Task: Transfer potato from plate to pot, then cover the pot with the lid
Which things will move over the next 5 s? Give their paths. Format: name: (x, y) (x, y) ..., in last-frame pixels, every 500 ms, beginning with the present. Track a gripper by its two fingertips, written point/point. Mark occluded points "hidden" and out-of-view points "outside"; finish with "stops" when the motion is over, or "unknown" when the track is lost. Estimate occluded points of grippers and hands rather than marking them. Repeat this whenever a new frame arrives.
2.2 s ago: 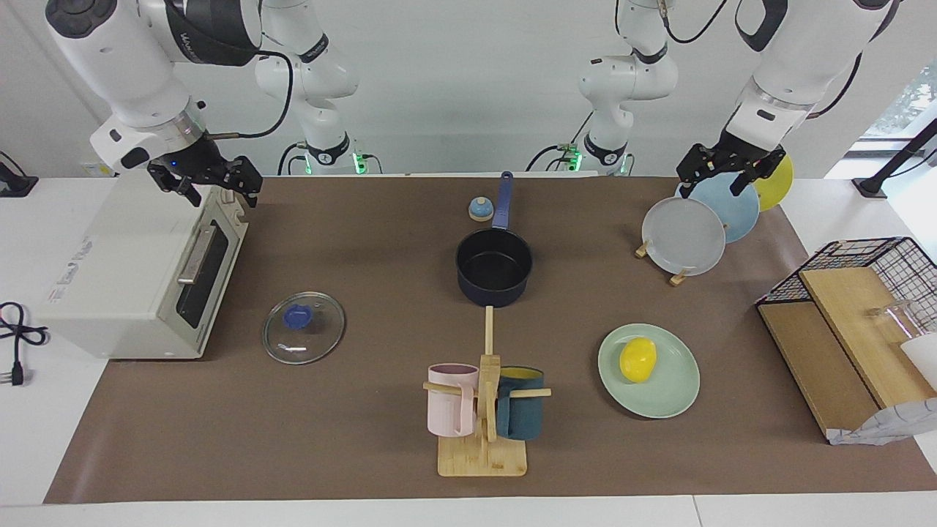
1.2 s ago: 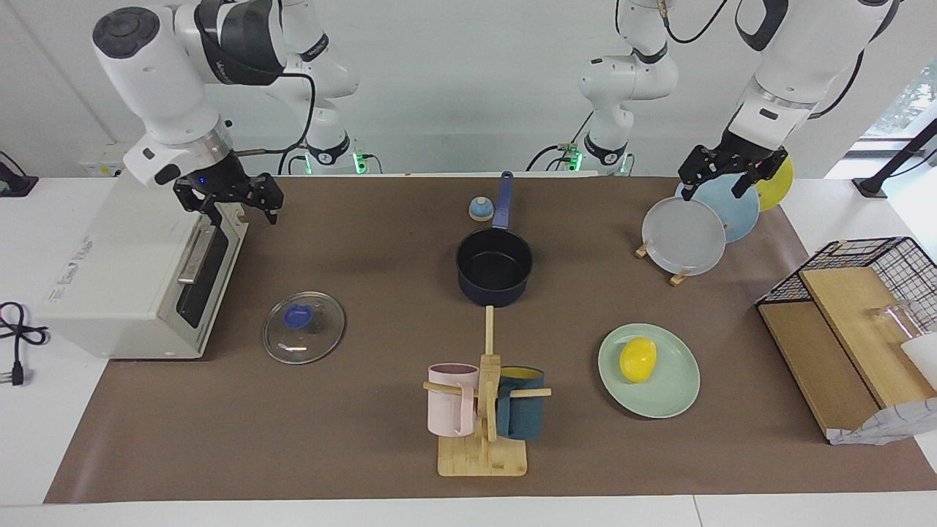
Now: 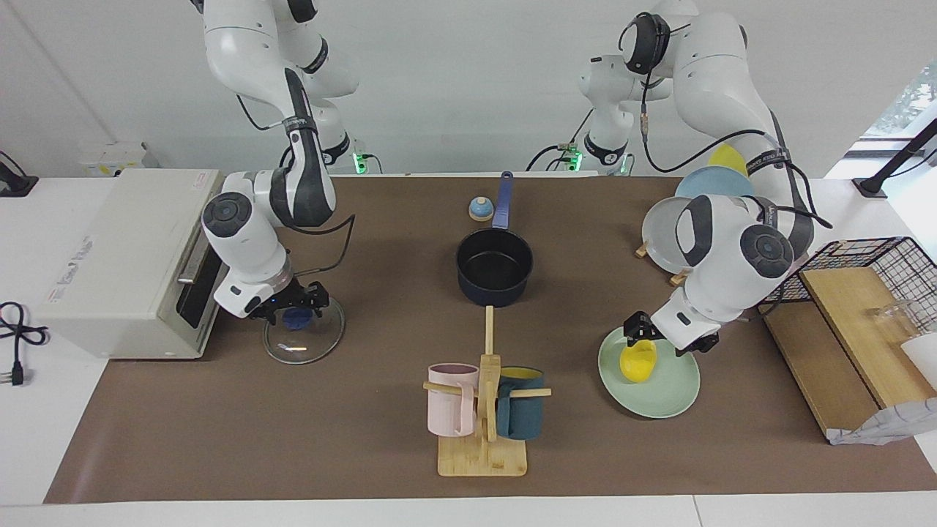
yellow potato: (637, 359) (637, 359) (637, 359) (637, 359) (647, 356) (628, 306) (547, 270) (506, 258) (498, 258) (494, 261) (490, 263)
glass lid with blue knob: (303, 326) (303, 326) (303, 326) (309, 321) (293, 285) (288, 254) (291, 250) (294, 252) (305, 255) (339, 250) (367, 243)
robot's left gripper: (634, 344)/(678, 353) (626, 351)/(670, 363) (617, 352)/(659, 366) (619, 357)/(661, 370) (632, 357)/(663, 366) (626, 306)/(658, 306) (511, 266)/(540, 264) (494, 265)/(521, 263) (482, 263)/(508, 260) (474, 269)/(498, 267) (480, 267)/(517, 261)
robot's right gripper: (276, 322)/(318, 315) (277, 321)/(319, 314) (285, 321)/(314, 316) (292, 316)/(321, 311) (277, 279)/(310, 272) (256, 238)/(292, 230) (271, 241)/(307, 232) (271, 240)/(307, 232) (282, 246)/(318, 239) (321, 240)/(355, 232) (349, 233)/(383, 224)

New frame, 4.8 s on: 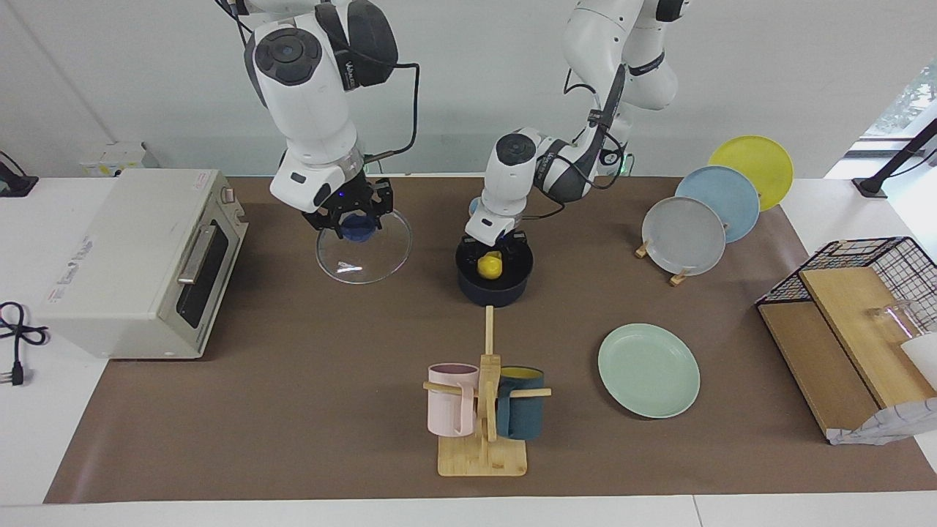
glass lid with blue knob: (363, 244) (380, 240) (418, 239) (471, 245) (494, 246) (492, 249) stops
robot's left gripper: (474, 270)/(501, 267) (539, 250)/(580, 243) (670, 223)/(714, 220) (696, 205)/(742, 203) (696, 209)/(743, 207) (693, 210)/(739, 208) (689, 211)/(735, 208) (698, 211)/(745, 207) stops
robot's right gripper: (342, 235)/(376, 227) (350, 233)/(384, 224) (423, 224)/(456, 219) (473, 233)/(502, 229) (480, 240)/(509, 236) (478, 240)/(505, 237) (475, 246)/(502, 243) stops

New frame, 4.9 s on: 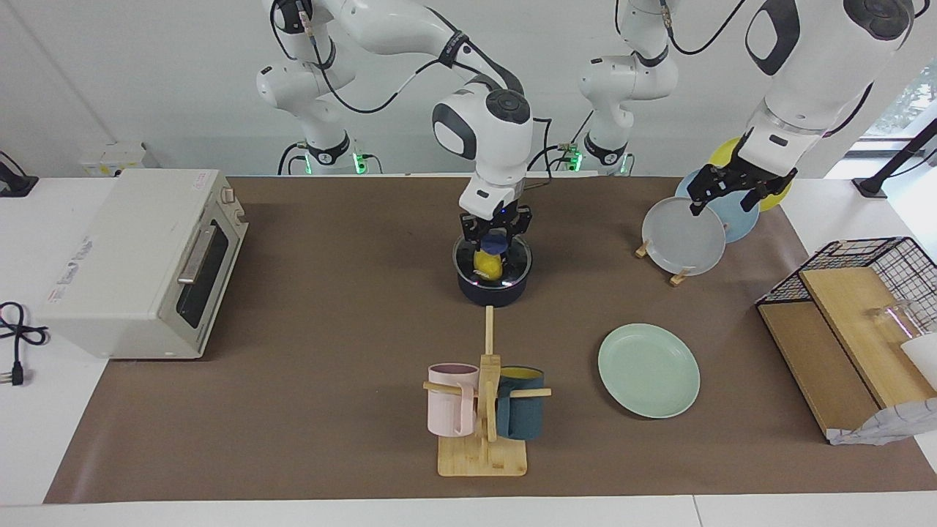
robot's right gripper: (479, 249)/(507, 245) (480, 251)/(507, 247) (480, 250)/(507, 247) (480, 250)/(508, 247) (471, 251)/(511, 246) (442, 232)/(488, 230) (317, 207)/(369, 210) (249, 182)/(304, 184) (217, 189)/(269, 194) (206, 187)/(258, 193) (193, 188)/(246, 192)

